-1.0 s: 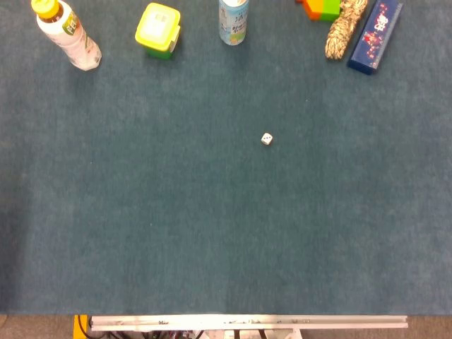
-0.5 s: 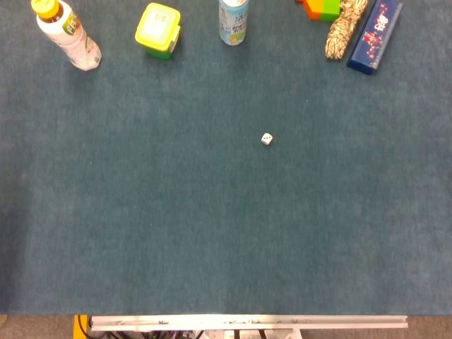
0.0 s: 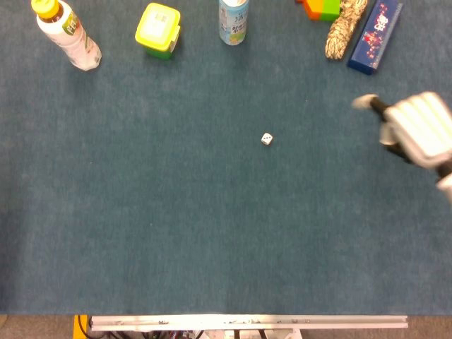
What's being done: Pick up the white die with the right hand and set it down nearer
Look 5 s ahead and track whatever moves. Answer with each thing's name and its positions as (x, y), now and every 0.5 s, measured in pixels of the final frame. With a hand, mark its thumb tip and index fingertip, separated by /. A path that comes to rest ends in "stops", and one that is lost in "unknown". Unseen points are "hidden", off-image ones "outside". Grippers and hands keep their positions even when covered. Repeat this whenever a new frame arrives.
white die: (267, 139) (267, 139) (267, 139) (267, 139) (267, 139) (267, 139) (267, 139) (274, 147) (271, 145) (271, 145) (278, 152)
white robot hand: (386, 124)/(355, 105) (305, 115)/(280, 108) (273, 133)/(260, 135) (270, 128)/(253, 124) (269, 130)/(259, 134) (268, 129)/(261, 133) (265, 130)/(257, 134) (277, 138)/(271, 143) (292, 133)/(281, 138) (274, 133)/(266, 138) (283, 141)/(276, 146)

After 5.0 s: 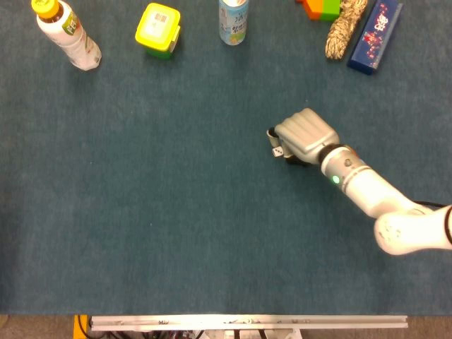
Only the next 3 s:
white die: (278, 152) (278, 161) (278, 162) (277, 171) (277, 180) stops
white robot hand: (283, 141)/(276, 146) (294, 149)/(284, 155) (290, 149)/(281, 155) (286, 160)/(278, 165) (291, 166)/(280, 169) (367, 136)/(353, 128) (434, 129)/(422, 112)

